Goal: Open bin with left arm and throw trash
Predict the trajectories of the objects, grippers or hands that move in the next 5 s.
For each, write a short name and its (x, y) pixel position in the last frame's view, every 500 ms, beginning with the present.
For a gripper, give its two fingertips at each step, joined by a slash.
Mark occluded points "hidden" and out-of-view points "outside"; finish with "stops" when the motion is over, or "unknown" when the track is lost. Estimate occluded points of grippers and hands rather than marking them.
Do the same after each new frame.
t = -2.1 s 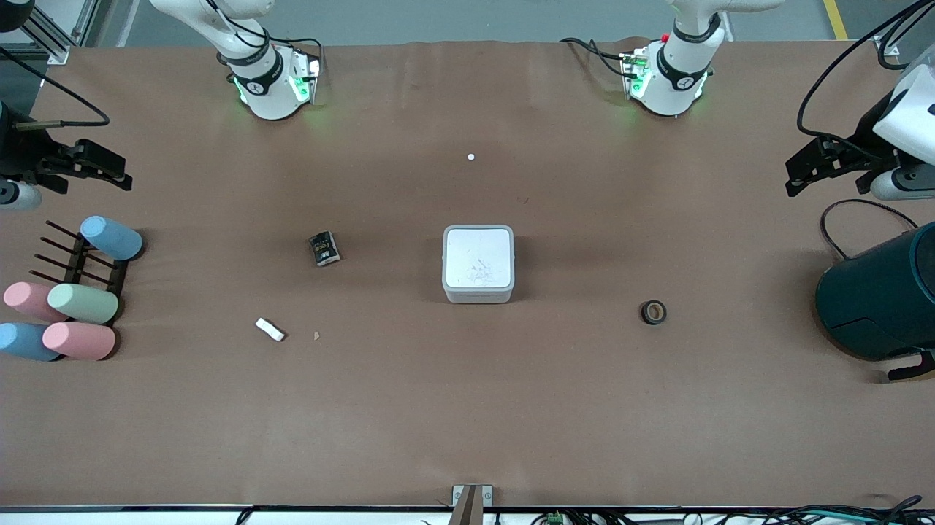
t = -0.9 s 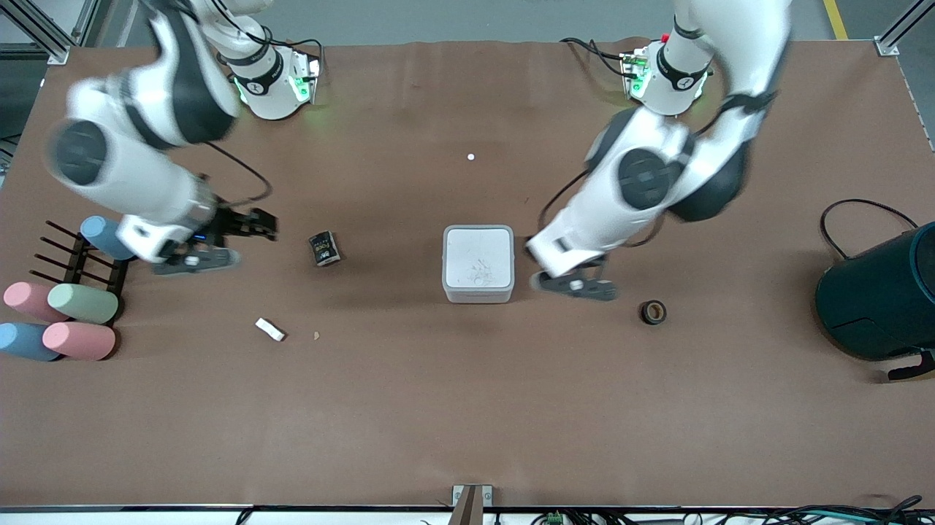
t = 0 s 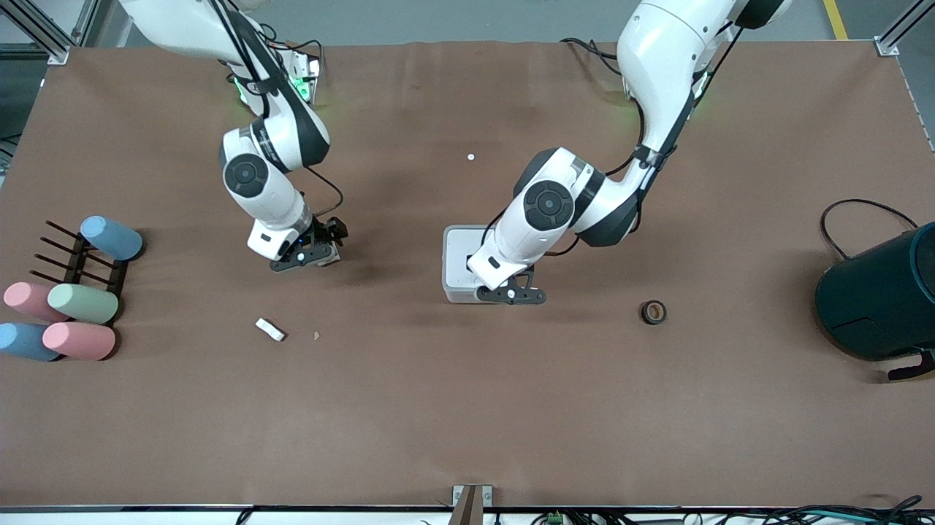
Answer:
small black packet: (324, 248) (324, 248) (328, 253) (347, 268) (428, 273) (466, 264) (470, 260) (461, 266) stops
robot's left gripper: (487, 277)/(487, 277) (492, 267)/(493, 267) (612, 307)/(621, 309) (636, 321)/(672, 327) (628, 307)/(665, 314) (636, 305)/(674, 312) (647, 309)/(669, 313) (638, 312)/(657, 317) (573, 294)/(592, 295) (489, 263)/(507, 263) (485, 267)/(503, 266)
robot's right gripper: (302, 254)/(339, 243) (316, 257)/(350, 245) (323, 253)/(336, 249) (340, 276)/(354, 276) (428, 284)/(442, 286) (456, 273)/(470, 274) (458, 261)/(475, 261) (445, 260)/(486, 262) (356, 280)/(397, 290) (264, 326)/(304, 326) (243, 343)/(283, 340)

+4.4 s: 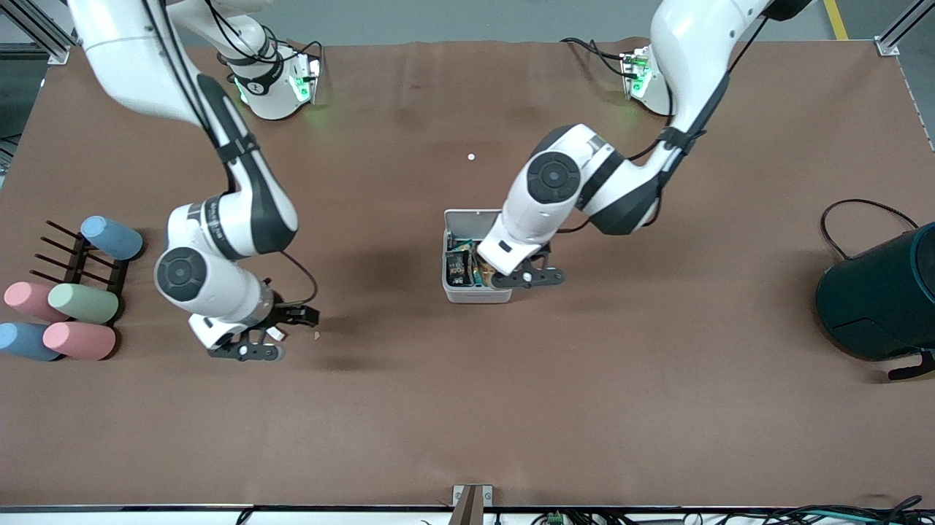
robot's left gripper: (495, 264)/(513, 263) (487, 268)/(504, 266) (486, 270)/(506, 268) (494, 283)/(536, 278) (594, 296)/(643, 291) (667, 266)/(724, 262) (799, 207)/(863, 206) (815, 203)/(880, 206) (818, 212)/(884, 215) stops
robot's right gripper: (272, 320)/(312, 322) (246, 340)/(286, 339) (237, 352)/(269, 338) (243, 344)/(272, 325) (258, 332)/(283, 315) (275, 321)/(283, 317) (322, 319)/(331, 318) (425, 271)/(434, 272) (460, 242)/(469, 243) stops

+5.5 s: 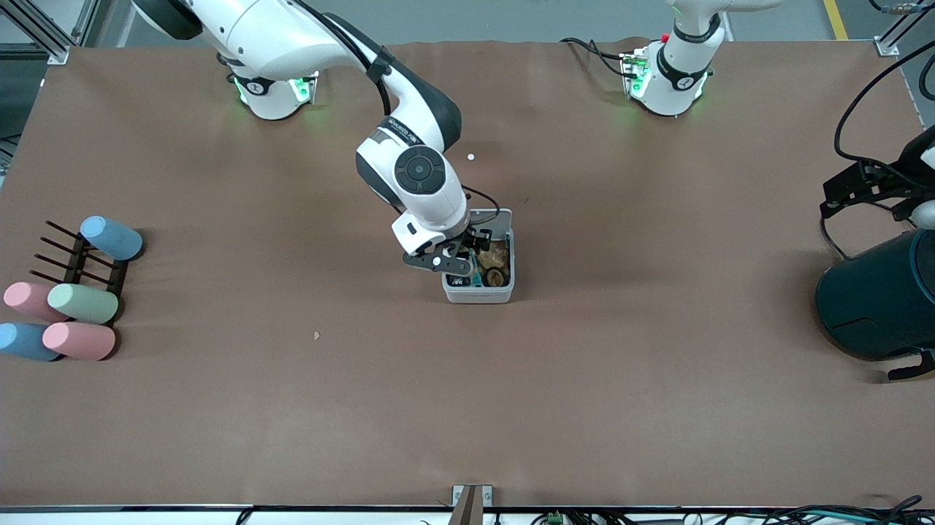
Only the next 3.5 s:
robot's right gripper: (449, 245)/(478, 250) (429, 226)/(460, 232) (398, 232)/(431, 240) (239, 216)/(279, 220) (130, 173)/(187, 174) (100, 158)/(159, 159) (83, 159)/(141, 162) (86, 163)/(145, 162)

